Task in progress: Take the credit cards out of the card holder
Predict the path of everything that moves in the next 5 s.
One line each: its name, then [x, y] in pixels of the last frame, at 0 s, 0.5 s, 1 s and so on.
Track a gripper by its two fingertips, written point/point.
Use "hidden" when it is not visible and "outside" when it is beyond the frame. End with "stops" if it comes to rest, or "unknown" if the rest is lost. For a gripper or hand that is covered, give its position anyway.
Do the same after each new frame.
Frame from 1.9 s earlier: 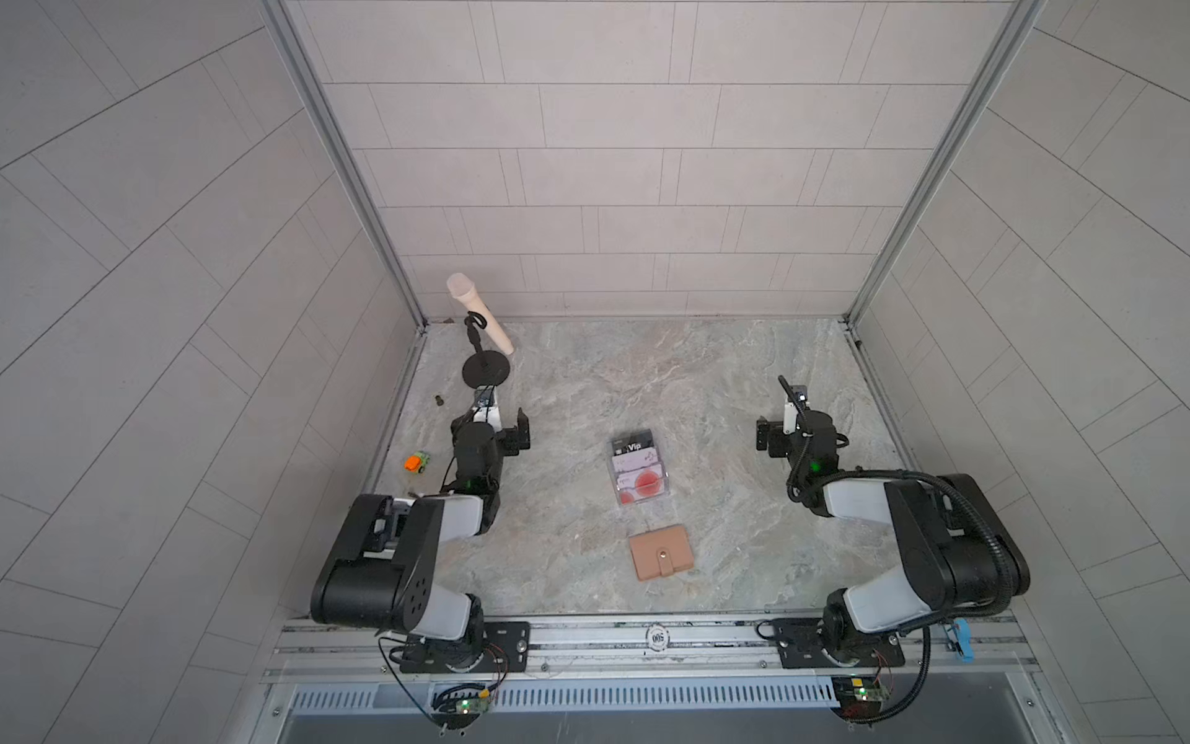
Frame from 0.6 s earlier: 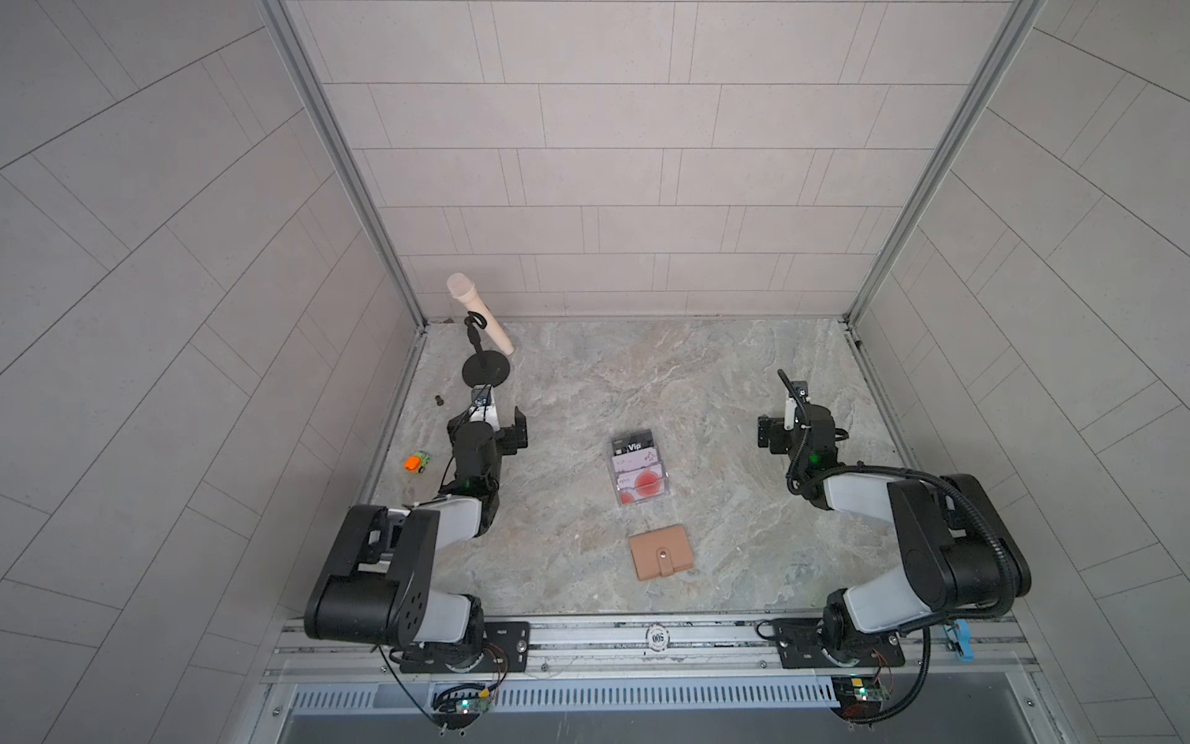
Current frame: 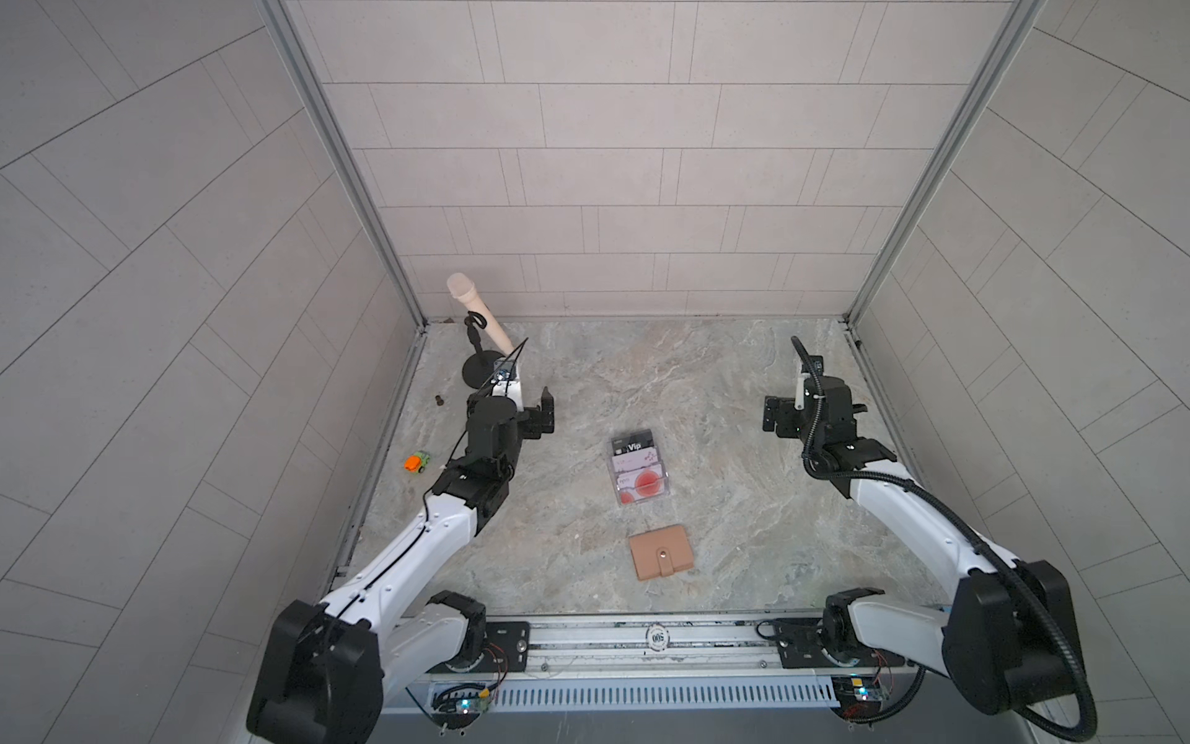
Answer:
left gripper: [498, 387]/[547, 387] [534, 445]/[579, 448] [579, 497]/[611, 506] [619, 516]/[640, 532] [633, 521]/[651, 538] [635, 528]/[651, 545] [635, 535]/[650, 551] [634, 541]/[649, 556] [634, 545]/[642, 556] stops
right gripper: [768, 396]/[816, 394] [737, 455]/[778, 443] [712, 527]/[734, 506] [695, 565]/[707, 542] [686, 568]/[697, 545] [679, 566]/[692, 543] [670, 556]/[683, 532] [658, 532]/[669, 510] [684, 552]/[694, 532] [666, 554]/[677, 536] [655, 552]/[663, 540]

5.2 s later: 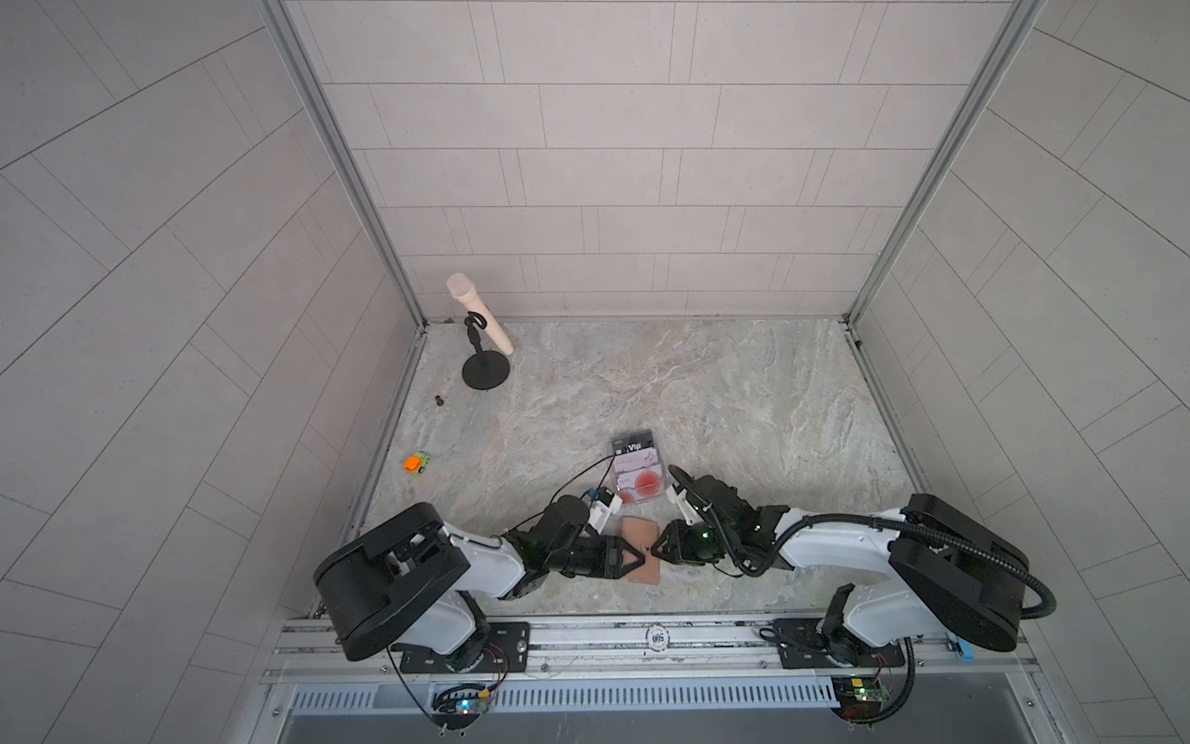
tan leather card holder: [640, 551] [640, 546] [643, 531] [641, 486] [630, 469] [623, 465] [618, 465] [617, 462] [620, 460] [642, 463] [658, 450]
left gripper: [642, 552]/[645, 560] [640, 552]/[640, 555] [640, 538]/[640, 542] [637, 495]/[637, 499] [621, 478]/[623, 482] [616, 474]/[618, 478] [612, 474]/[614, 478] [612, 472]/[614, 476] [617, 471]/[618, 475] [636, 472]/[638, 476] [653, 459]/[653, 463]
right gripper: [651, 551]/[658, 541] [653, 547]/[659, 539] [664, 528]/[669, 519] [665, 497]/[669, 491] [630, 474]/[635, 465] [619, 470]/[625, 460] [619, 467]/[625, 458] [632, 464]/[637, 455] [649, 462]/[653, 454] [664, 461]/[666, 456] [682, 459]/[684, 452]

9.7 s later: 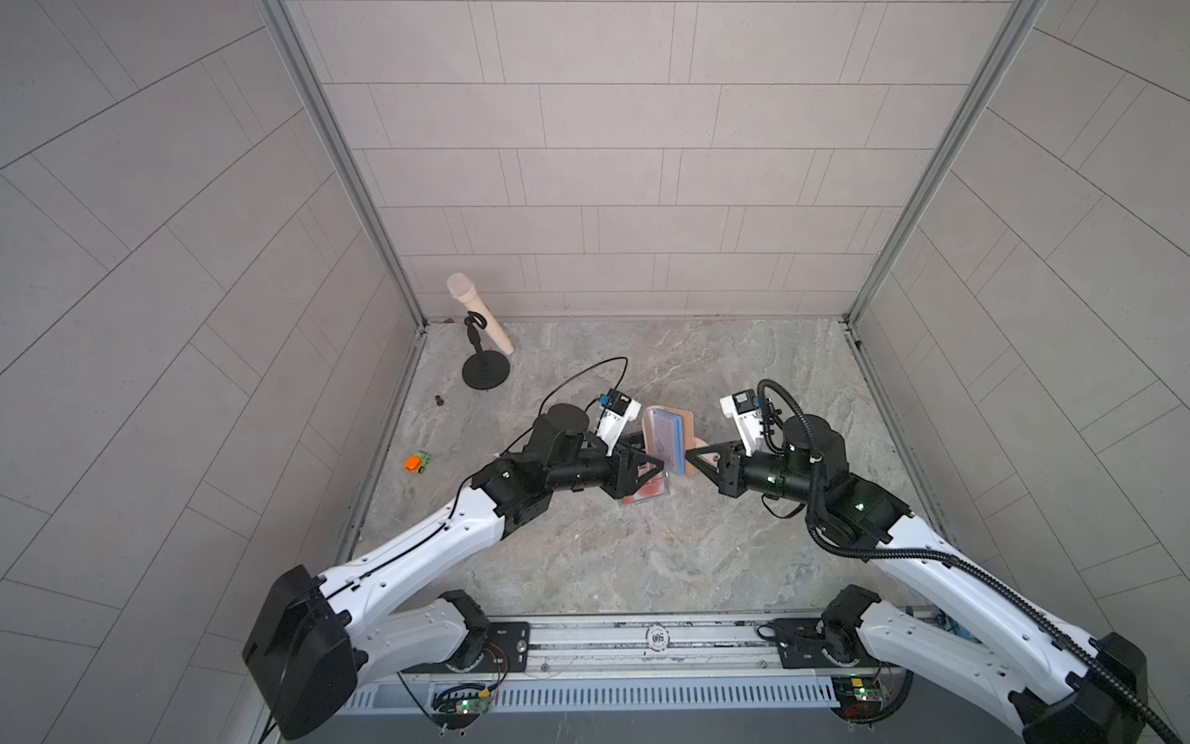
tan leather card holder: [667, 443] [667, 454] [667, 483] [671, 516] [692, 526] [695, 520] [678, 525] [667, 527] stops
left gripper: [664, 463]/[664, 467] [656, 467]/[656, 471] [650, 498]/[650, 502] [651, 530]/[651, 533] [651, 540]/[657, 549] [648, 514]/[661, 526] [644, 499]/[659, 512] [641, 504]/[655, 517] [634, 519]/[645, 530] stops
right gripper: [684, 454]/[686, 450] [686, 465]/[688, 461] [693, 493]/[695, 489] [702, 522]/[703, 519] [713, 531]/[714, 526] [712, 522]/[714, 517] [696, 522]/[697, 516] [686, 519]/[688, 514] [682, 510]/[683, 501] [685, 502]/[685, 490] [685, 497]/[685, 483]

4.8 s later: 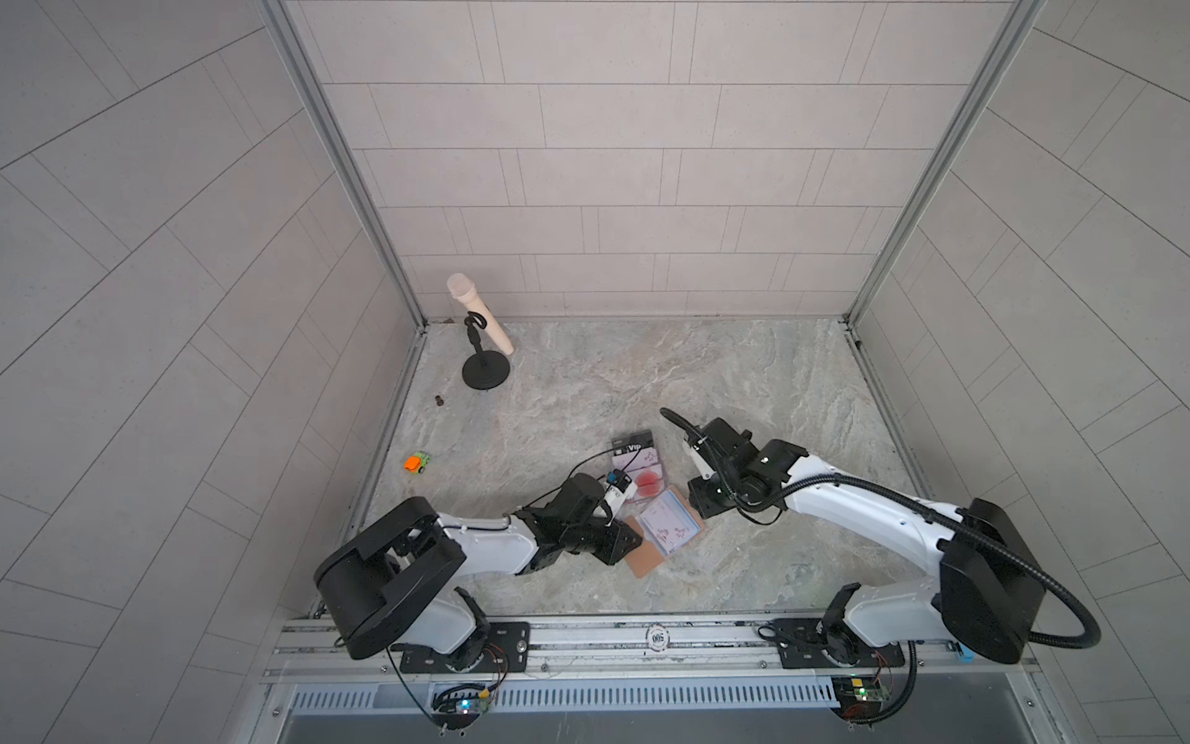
tan leather card holder: [660, 530] [665, 527] [670, 523] [673, 521] [673, 521] [673, 521] [673, 521] [674, 521] [664, 517] [646, 511] [629, 510]
clear stand with cards: [638, 469] [638, 469] [638, 469] [634, 466] [623, 457] [601, 433] stops
left gripper: [632, 528]/[643, 541] [622, 510]/[635, 521] [612, 491]/[628, 500] [595, 481]/[613, 487] [570, 484]/[591, 488] [568, 488]/[588, 493] [590, 483]/[608, 490] [635, 466]/[650, 477] [644, 492]/[657, 505] [630, 509]/[644, 519] [584, 481]/[598, 487]
right gripper: [690, 498]/[690, 485] [679, 495]/[679, 481] [668, 491]/[668, 477] [657, 487]/[656, 472] [641, 478]/[639, 463] [623, 457]/[621, 442] [655, 475]/[654, 459] [698, 528]/[700, 511] [692, 531]/[695, 514] [673, 511]/[677, 494] [647, 483]/[650, 468]

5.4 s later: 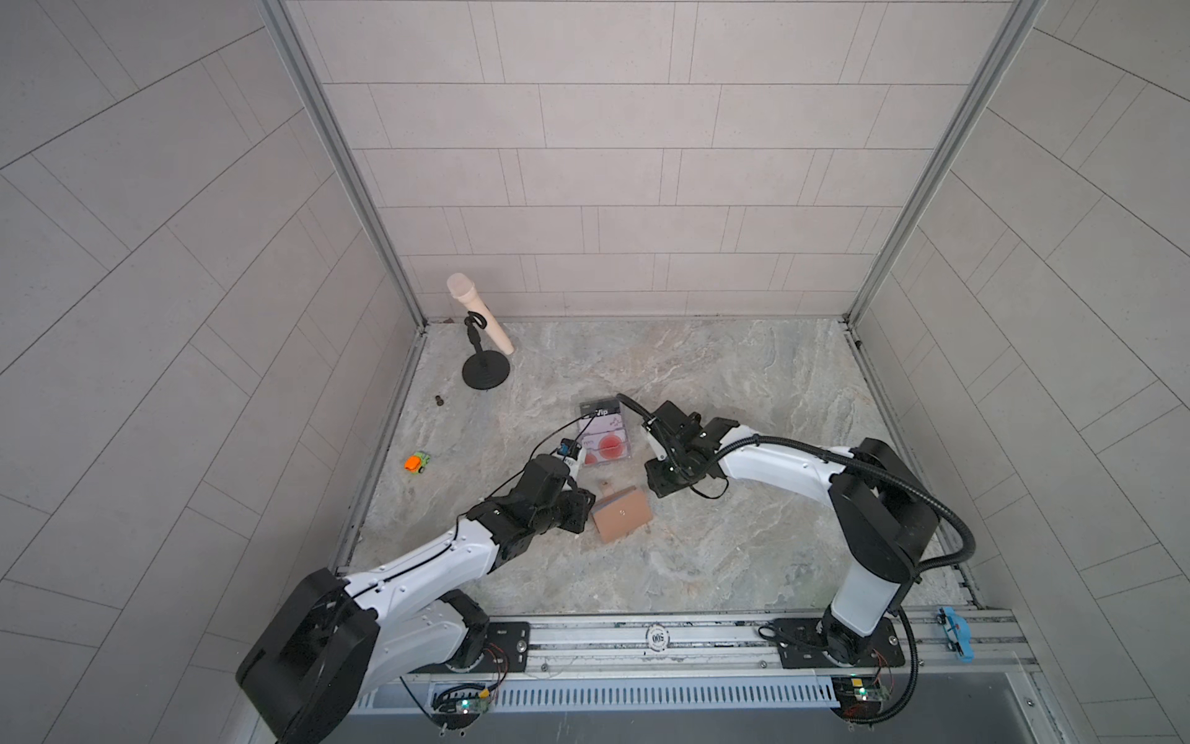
tan leather card holder: [621, 513] [629, 519] [643, 534] [642, 532] [639, 532] [633, 528] [628, 524] [624, 520] stops
left gripper: [582, 489]/[597, 497] [605, 506]/[618, 515] [650, 526]/[662, 537] [661, 519]/[672, 530] [657, 510]/[668, 522] [652, 505]/[663, 515] [646, 499]/[657, 508] [634, 495]/[645, 504] [626, 497]/[637, 506] stops
right gripper: [647, 482]/[645, 465] [647, 490]/[644, 475] [686, 516]/[688, 497] [685, 535]/[695, 516] [667, 540]/[678, 522] [653, 539]/[665, 520] [645, 535]/[658, 516] [640, 533]/[655, 515] [633, 528]/[647, 511] stops

